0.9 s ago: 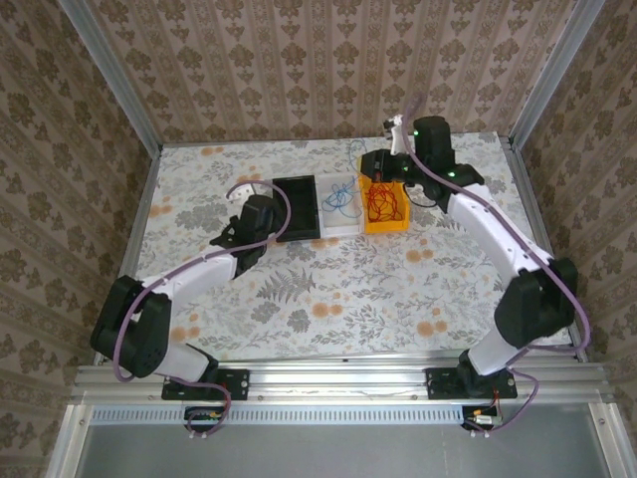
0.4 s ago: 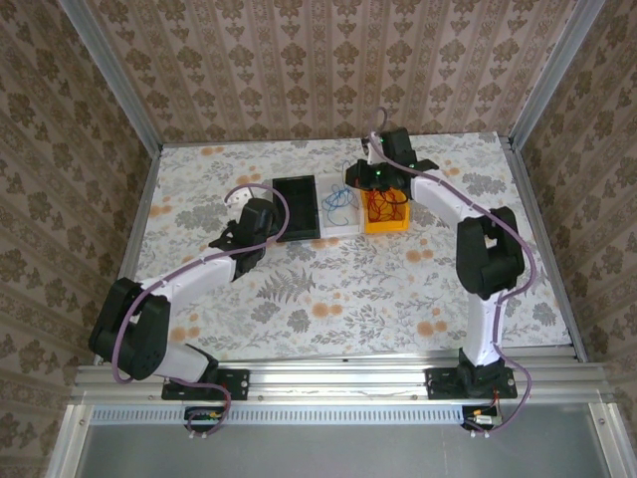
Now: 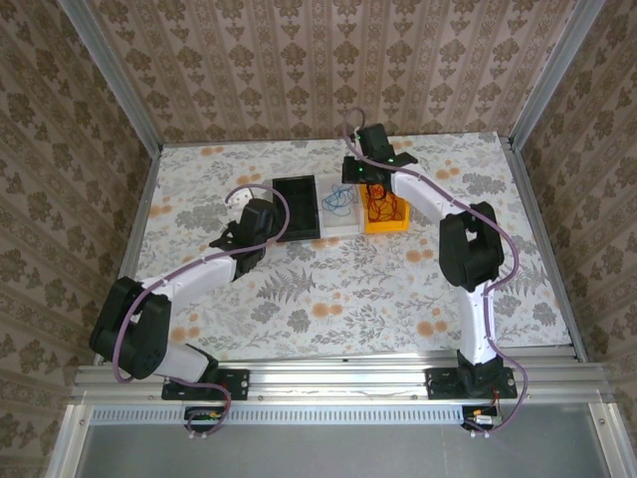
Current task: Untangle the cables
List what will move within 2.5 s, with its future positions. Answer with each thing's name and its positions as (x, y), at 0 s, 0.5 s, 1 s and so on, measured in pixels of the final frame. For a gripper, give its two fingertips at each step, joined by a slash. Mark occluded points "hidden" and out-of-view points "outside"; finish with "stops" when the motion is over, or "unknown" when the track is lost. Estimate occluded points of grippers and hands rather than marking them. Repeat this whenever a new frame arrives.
robot's left gripper: (244, 220)/(266, 211) (247, 222)/(269, 213) (246, 219)/(268, 211) (184, 212)/(220, 197) (171, 240)/(206, 234) (182, 238)/(217, 234)
robot's right gripper: (346, 171)/(347, 171) (338, 194)/(339, 194) (336, 186)/(350, 185) (430, 180)/(466, 188) (433, 223)/(468, 225) (426, 220)/(460, 220)

